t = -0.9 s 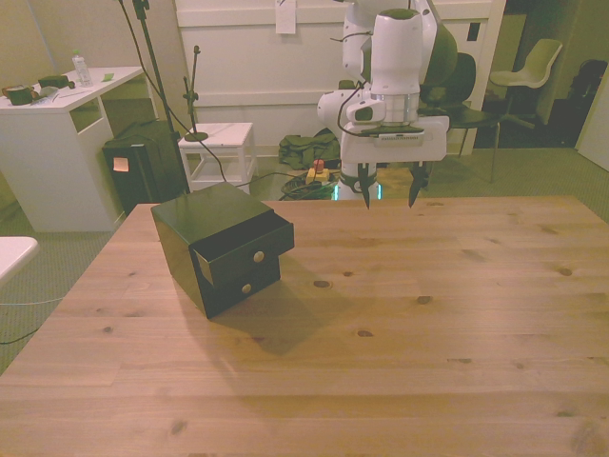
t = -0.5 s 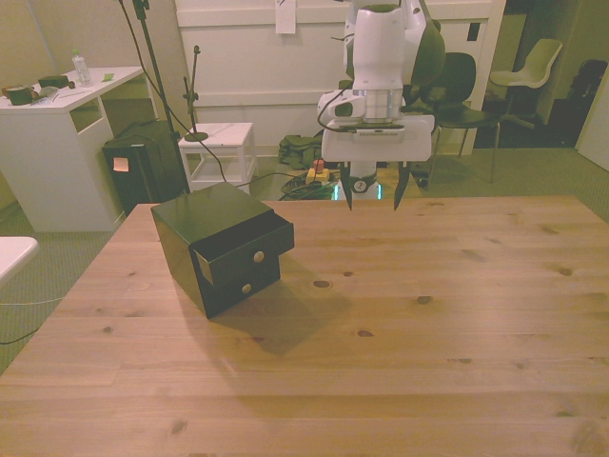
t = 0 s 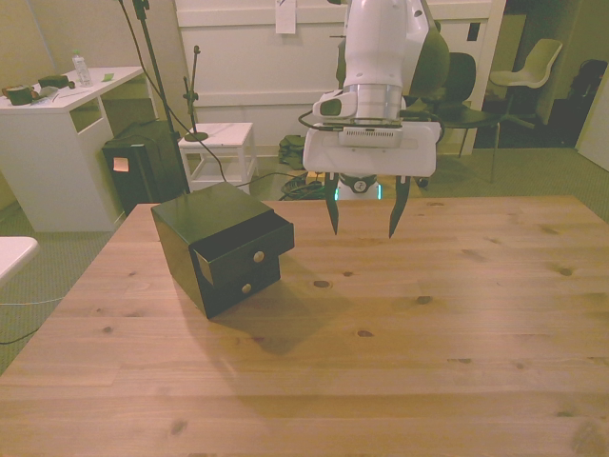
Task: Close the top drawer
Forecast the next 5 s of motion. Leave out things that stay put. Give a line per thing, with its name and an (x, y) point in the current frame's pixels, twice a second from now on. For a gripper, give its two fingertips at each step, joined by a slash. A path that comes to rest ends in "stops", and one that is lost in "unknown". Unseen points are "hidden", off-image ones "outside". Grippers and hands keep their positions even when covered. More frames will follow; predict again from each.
gripper: (338, 229)/(387, 233) (298, 239)/(350, 251) (298, 247)/(349, 262) (303, 251)/(345, 265) (313, 256)/(331, 262) (314, 262)/(314, 262) (311, 255)/(311, 255) (308, 243)/(308, 243) (295, 237)/(295, 237) (290, 232)/(290, 232) (287, 226)/(287, 226)

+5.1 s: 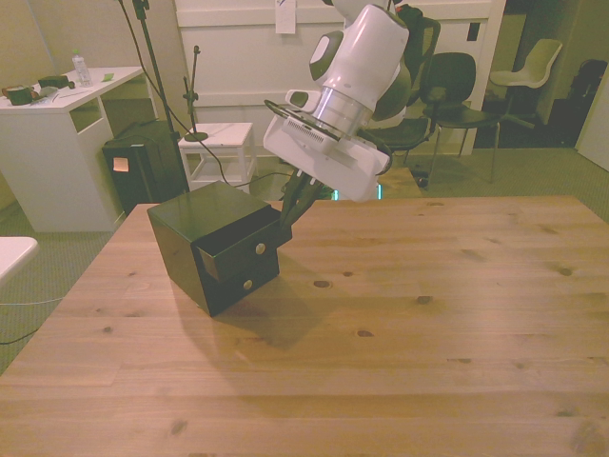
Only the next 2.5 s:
black top drawer with brass knob: (244, 241) (242, 240) (240, 239) (238, 238) (235, 236) (233, 234)
gripper: (286, 225)/(286, 225) (280, 232)/(280, 232) (273, 228)/(273, 228) (270, 218)/(270, 218) (269, 212)/(269, 212) (271, 207)/(271, 207)

